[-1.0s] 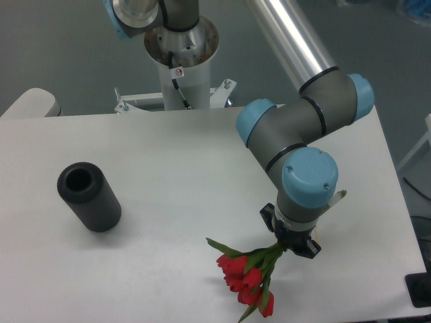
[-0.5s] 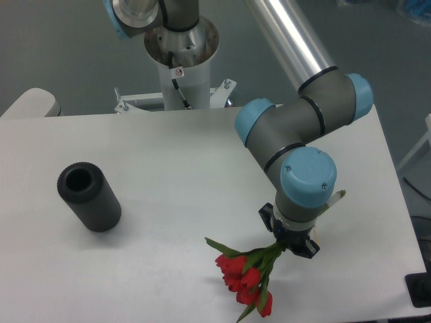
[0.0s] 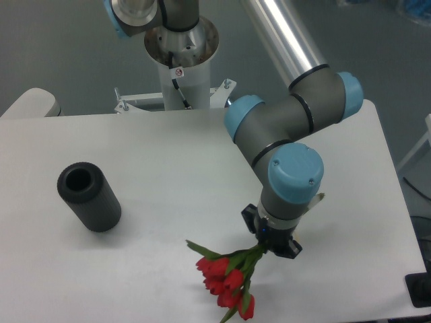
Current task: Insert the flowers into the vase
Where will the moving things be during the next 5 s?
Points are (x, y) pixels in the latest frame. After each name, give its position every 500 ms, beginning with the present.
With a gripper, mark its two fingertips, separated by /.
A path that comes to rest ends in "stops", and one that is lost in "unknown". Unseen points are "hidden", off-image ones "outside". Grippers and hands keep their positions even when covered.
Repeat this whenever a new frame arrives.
red tulip bouquet: (243, 265) (206, 274) (181, 281) (137, 276) (71, 244) (28, 185) (22, 163) (15, 141) (19, 142) (24, 148) (30, 160)
gripper: (269, 248)/(265, 245) (231, 255)/(228, 253) (207, 264)/(205, 262) (171, 260)/(170, 259) (108, 235)/(107, 233) (51, 193)/(50, 190) (31, 163)/(29, 159) (27, 158)/(25, 153) (33, 158)/(31, 151) (40, 167)/(37, 159) (50, 174)/(47, 164)

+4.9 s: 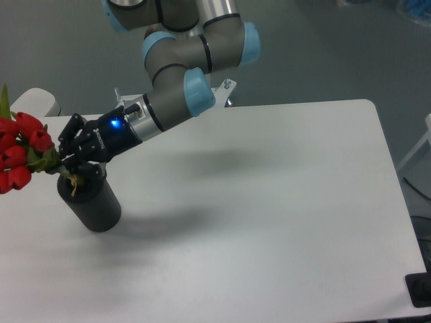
red tulip bouquet: (29, 157) (35, 172) (42, 177) (54, 178) stops
gripper: (49, 173)/(45, 163) (56, 183)/(52, 171) (63, 189)/(56, 166) (84, 196)/(70, 159) (116, 200)/(97, 163) (167, 205)/(141, 171) (239, 224)/(206, 195) (287, 237)/(251, 211) (320, 241)/(284, 215) (337, 235)/(307, 204) (315, 237)/(289, 206)

